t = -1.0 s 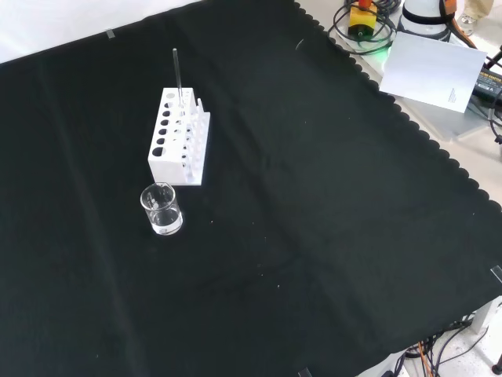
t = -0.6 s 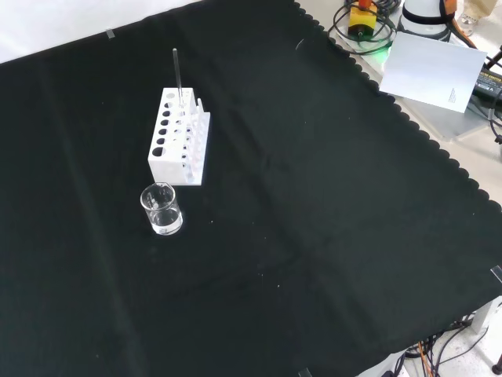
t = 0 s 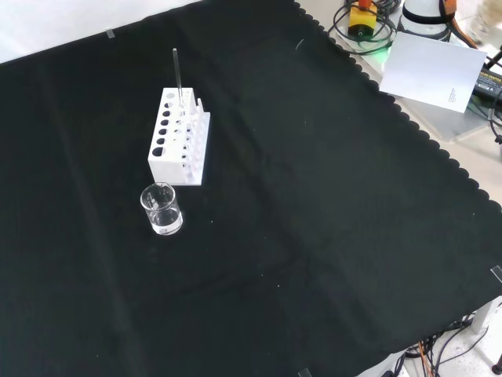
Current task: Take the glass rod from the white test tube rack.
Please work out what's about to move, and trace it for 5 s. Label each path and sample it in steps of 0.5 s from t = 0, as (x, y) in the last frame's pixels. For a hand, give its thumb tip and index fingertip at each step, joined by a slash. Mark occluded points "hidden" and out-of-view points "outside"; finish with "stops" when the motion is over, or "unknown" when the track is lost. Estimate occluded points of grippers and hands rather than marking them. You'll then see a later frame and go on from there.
white and black robot hand: outside outside outside outside (195, 4)/(158, 0) (184, 6)/(147, 2) (172, 19)/(137, 16) (178, 52)/(148, 53) (181, 62)/(155, 65) (184, 65)/(164, 70) (186, 66)/(174, 68)

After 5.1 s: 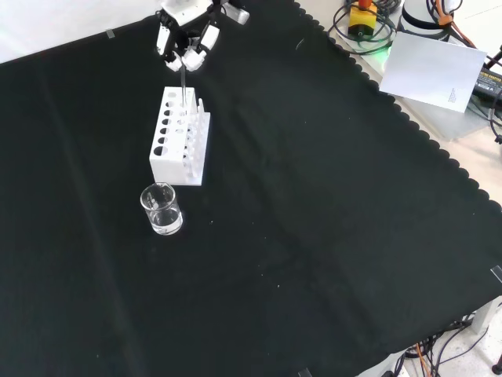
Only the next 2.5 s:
glass rod: (184, 92) (185, 89) (185, 82) (181, 62) (185, 47) (189, 40)
white and black robot hand: (187, 66)/(177, 68) (189, 63)/(180, 64) (193, 54)/(182, 53) (191, 29)/(179, 23) (199, 9)/(186, 3) (206, 1)/(193, 0)

